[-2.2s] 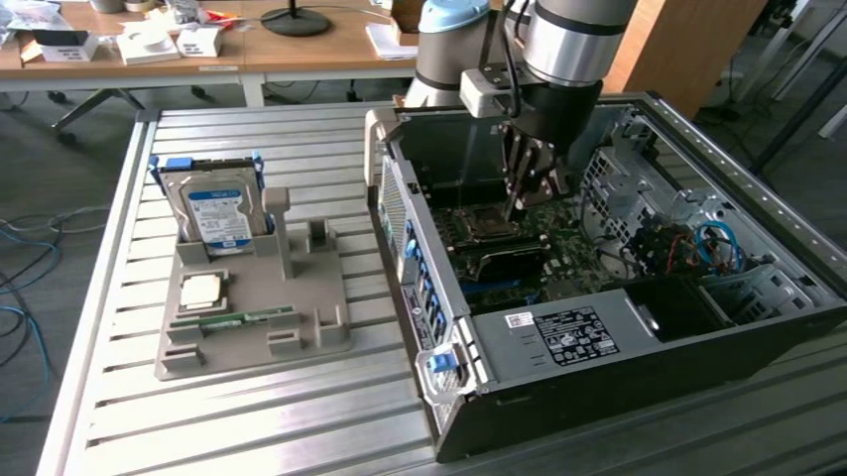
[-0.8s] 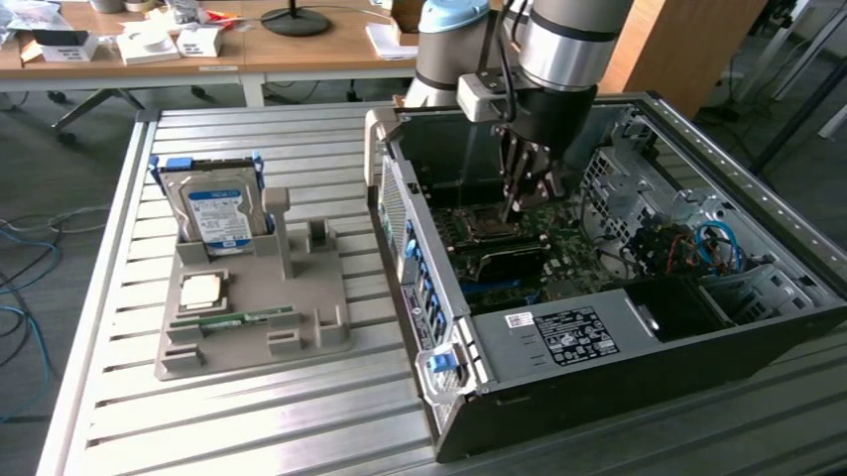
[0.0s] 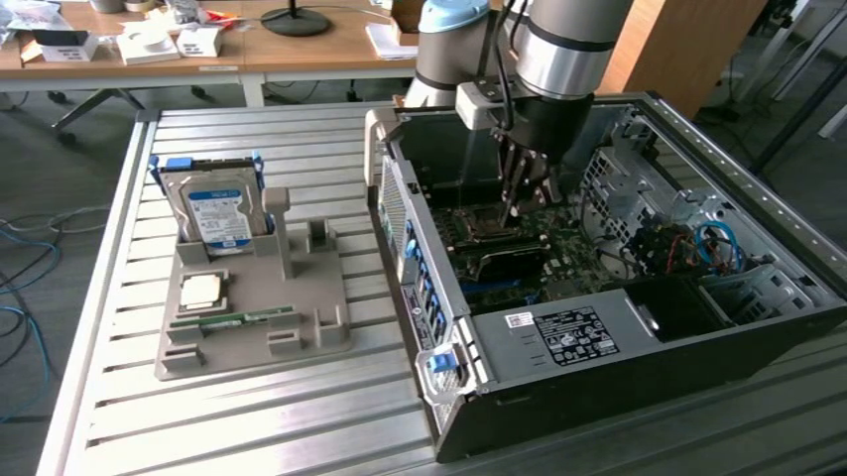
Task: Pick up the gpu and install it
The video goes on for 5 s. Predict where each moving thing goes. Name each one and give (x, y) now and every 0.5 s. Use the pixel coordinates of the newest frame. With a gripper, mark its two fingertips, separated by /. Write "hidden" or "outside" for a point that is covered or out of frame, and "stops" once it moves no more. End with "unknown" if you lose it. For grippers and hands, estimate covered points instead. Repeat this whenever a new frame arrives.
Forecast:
gripper: (509, 224)/(509, 224) (508, 224)/(508, 224) (500, 225)/(500, 226) (491, 227)/(491, 227) (490, 229)/(490, 229) (489, 232)/(490, 232) stops

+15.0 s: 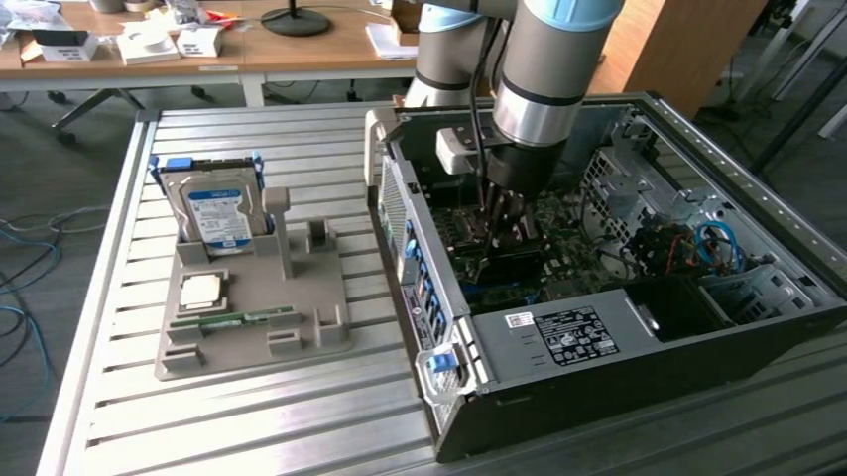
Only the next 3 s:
gripper: (492, 253)/(492, 253) (491, 253)/(492, 253) (493, 249)/(493, 249) (494, 244)/(494, 244) (497, 237)/(497, 237) stops

